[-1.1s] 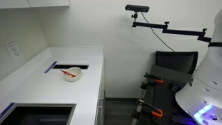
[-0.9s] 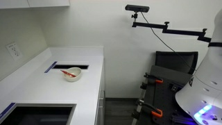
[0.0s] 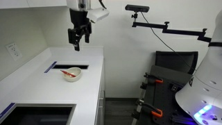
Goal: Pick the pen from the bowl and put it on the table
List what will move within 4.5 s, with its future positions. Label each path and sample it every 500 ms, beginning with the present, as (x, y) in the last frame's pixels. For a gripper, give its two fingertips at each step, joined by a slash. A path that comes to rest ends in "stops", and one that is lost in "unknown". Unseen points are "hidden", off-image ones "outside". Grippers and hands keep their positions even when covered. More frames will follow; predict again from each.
red pen: (68, 74) (68, 74) (68, 74) (68, 74) (68, 74) (67, 73) (65, 71) (66, 80) (71, 91) (73, 94)
gripper: (86, 43)/(77, 50) (83, 48)/(75, 55) (82, 57)/(76, 65) (77, 68)/(74, 72) (73, 72)/(70, 76) (71, 75)/(69, 77) (64, 68)/(63, 69) (63, 84)/(61, 85) (72, 91)/(70, 92) (67, 86)/(62, 93)

